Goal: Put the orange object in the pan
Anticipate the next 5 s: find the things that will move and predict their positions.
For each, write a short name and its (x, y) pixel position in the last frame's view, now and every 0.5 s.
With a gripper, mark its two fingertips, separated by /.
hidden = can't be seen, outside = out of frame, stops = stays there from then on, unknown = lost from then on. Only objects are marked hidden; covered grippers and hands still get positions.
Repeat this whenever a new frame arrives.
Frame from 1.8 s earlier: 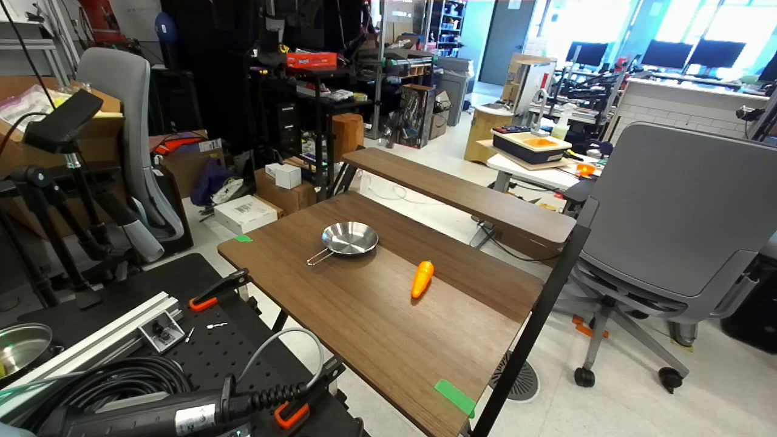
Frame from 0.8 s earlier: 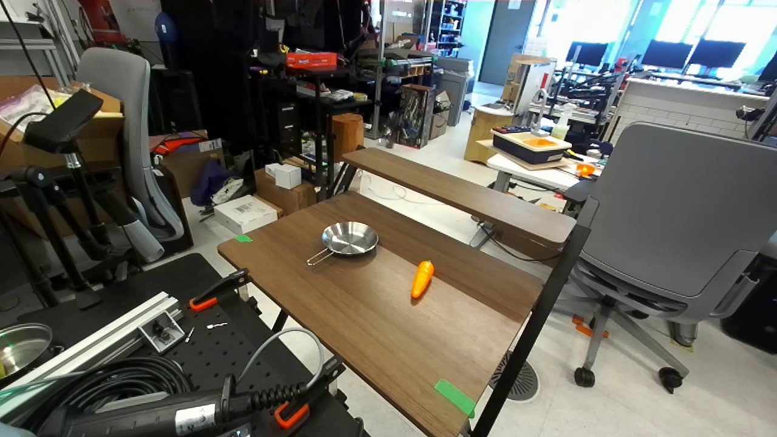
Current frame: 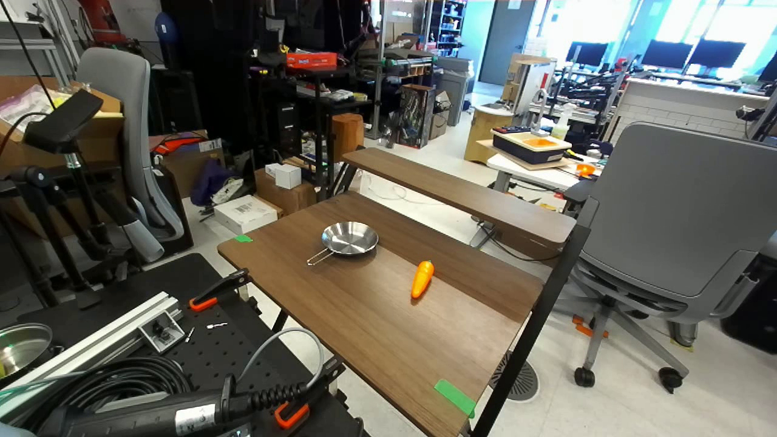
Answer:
gripper: (270, 49)/(229, 28) (270, 49)/(229, 28) (270, 49)/(229, 28) (270, 49)/(228, 28) (270, 49)/(228, 28) (271, 63)/(231, 43) (273, 88)/(235, 68) (277, 103)/(240, 84) (283, 116)/(247, 98) (284, 127)/(249, 109) (287, 130)/(251, 112)

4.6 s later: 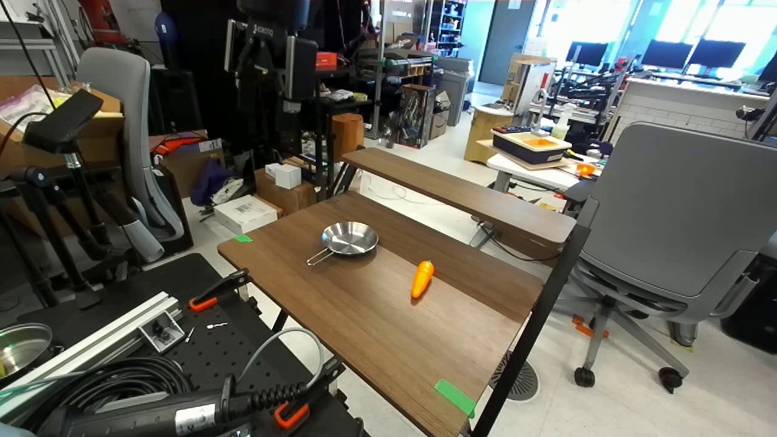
gripper: (284, 129)/(249, 110) (288, 130)/(252, 113) (300, 130)/(263, 114) (326, 153)/(289, 137) (355, 174)/(317, 155) (389, 177)/(350, 158) (434, 182)/(392, 163) (461, 199)/(418, 179) (468, 224)/(425, 203) (467, 243)/(422, 226) (472, 249)/(427, 239)

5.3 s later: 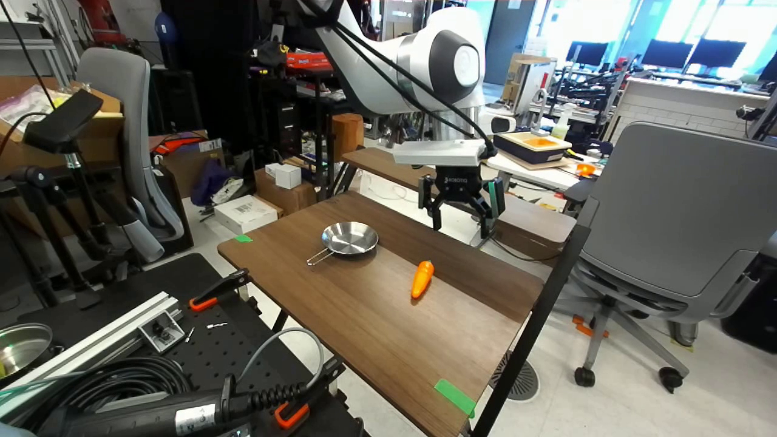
gripper: (483, 239)/(439, 232) (484, 235)/(440, 228) (473, 244)/(431, 235) (453, 283)/(416, 271) (458, 288)/(422, 277) (452, 284)/(433, 278) (448, 280)/(446, 280) (457, 282)/(444, 278) (461, 283)/(442, 277) (466, 284)/(439, 275) (468, 282)/(432, 270)

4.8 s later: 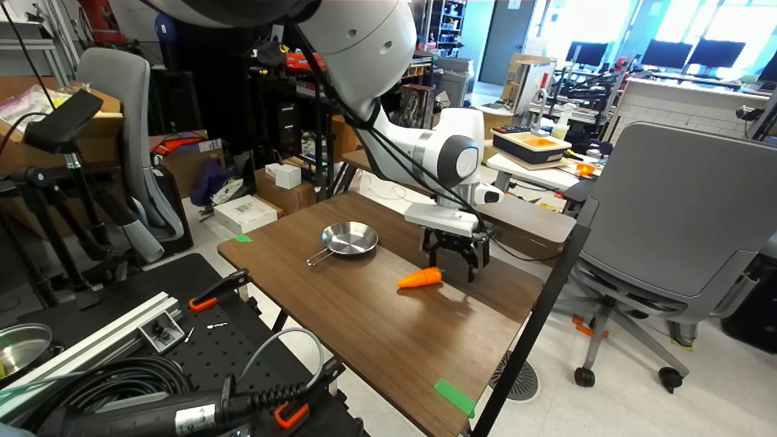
gripper: (469, 282)/(434, 271) (464, 278)/(431, 266) (456, 278)/(427, 264) (445, 280)/(418, 262) (427, 298)/(402, 276) (425, 300)/(401, 278) (432, 302)/(407, 280) (437, 300)/(412, 278) (431, 298)/(417, 286) (429, 296)/(420, 288) (431, 291)/(421, 283)

